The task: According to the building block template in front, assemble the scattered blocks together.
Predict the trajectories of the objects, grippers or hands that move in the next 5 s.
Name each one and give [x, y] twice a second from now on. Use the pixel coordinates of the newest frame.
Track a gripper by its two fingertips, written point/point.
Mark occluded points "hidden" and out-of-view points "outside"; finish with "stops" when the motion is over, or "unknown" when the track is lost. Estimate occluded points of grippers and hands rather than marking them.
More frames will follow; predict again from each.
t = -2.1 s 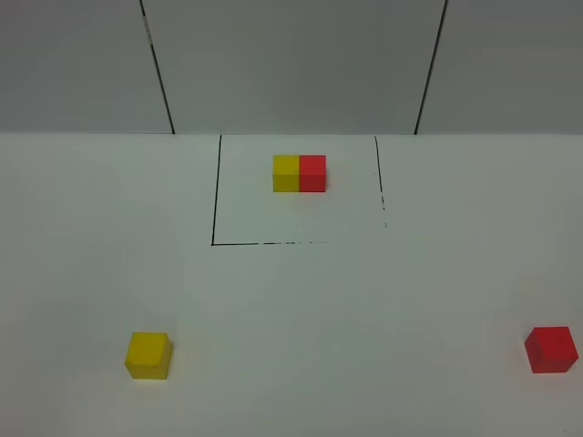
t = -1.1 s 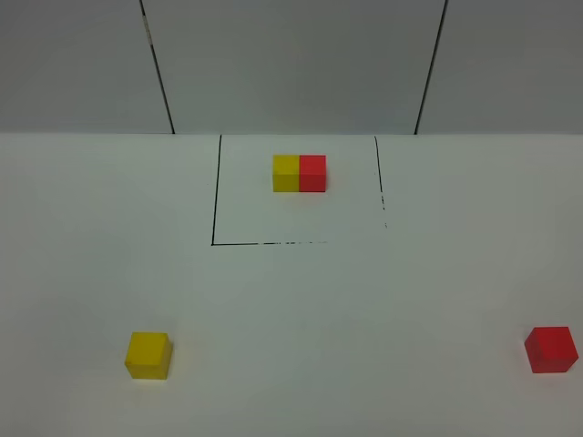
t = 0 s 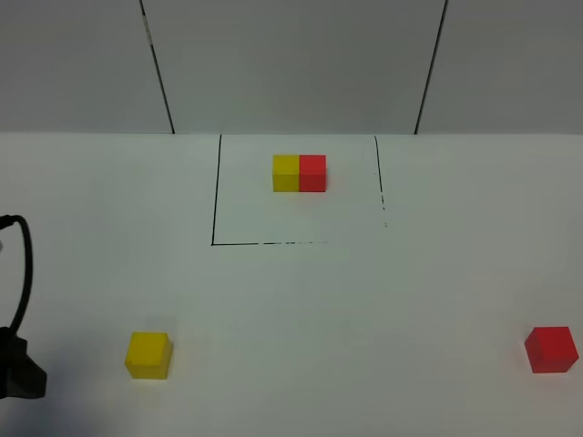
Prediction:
yellow cube: [148, 355] [148, 355] [148, 355] [148, 355] [149, 355] [149, 356] [154, 338] [170, 283] [253, 251] [305, 273] [329, 287]
left gripper: [0, 393]/[38, 393] [31, 356]/[107, 357] [80, 354]/[158, 357] [96, 352]/[171, 351] [110, 356]/[175, 354] [121, 365]/[173, 365] [135, 350]/[176, 353] [154, 284]/[190, 295] [245, 257]/[262, 278] [301, 276]/[308, 304] [323, 289]/[323, 319]

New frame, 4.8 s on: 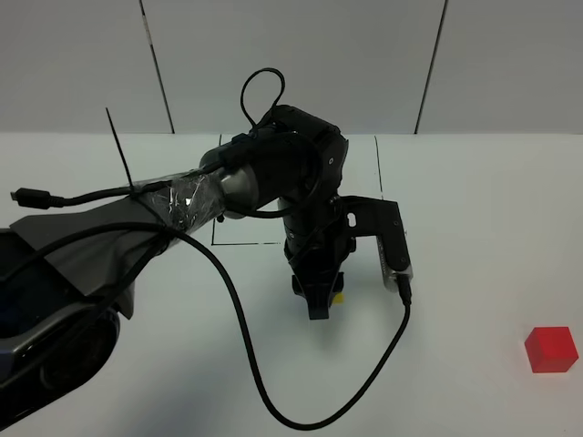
yellow cube: [323, 285] [341, 293] [325, 317] [333, 322] [327, 310] stops
left gripper: [319, 287]/[319, 316] [333, 295]/[332, 325] [322, 318]/[320, 348] [329, 326]/[328, 356] [326, 317]/[328, 351] [325, 313]/[327, 350] [314, 290]/[311, 340] [262, 210]/[275, 252] [58, 221]/[88, 237] outside outside

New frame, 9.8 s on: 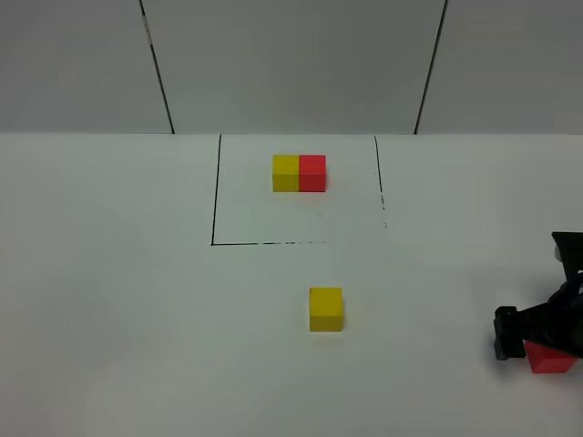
red cube: [551, 350] [550, 349] [549, 349] [533, 342] [464, 296] [428, 296] [398, 305] [383, 309] [371, 313] [365, 312] [362, 311]
right gripper: [502, 356]/[580, 355] [511, 357]/[577, 355] [520, 357]/[573, 356] [513, 356]/[552, 345] [464, 329]/[466, 300] [432, 330]/[428, 298] [402, 337]/[399, 305] [386, 341]/[384, 309] [374, 346]/[373, 313] [370, 347]/[368, 312] [369, 347]/[365, 311]

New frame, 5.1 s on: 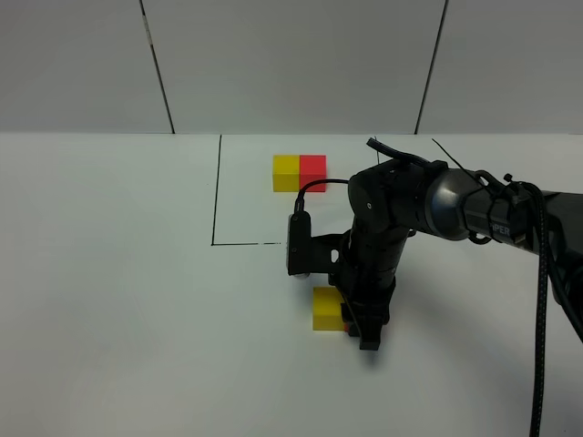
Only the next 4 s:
right gripper: [369, 348]/[365, 310] [343, 330]/[359, 308] [384, 308]/[412, 298] [526, 278]/[555, 276] outside outside outside outside outside

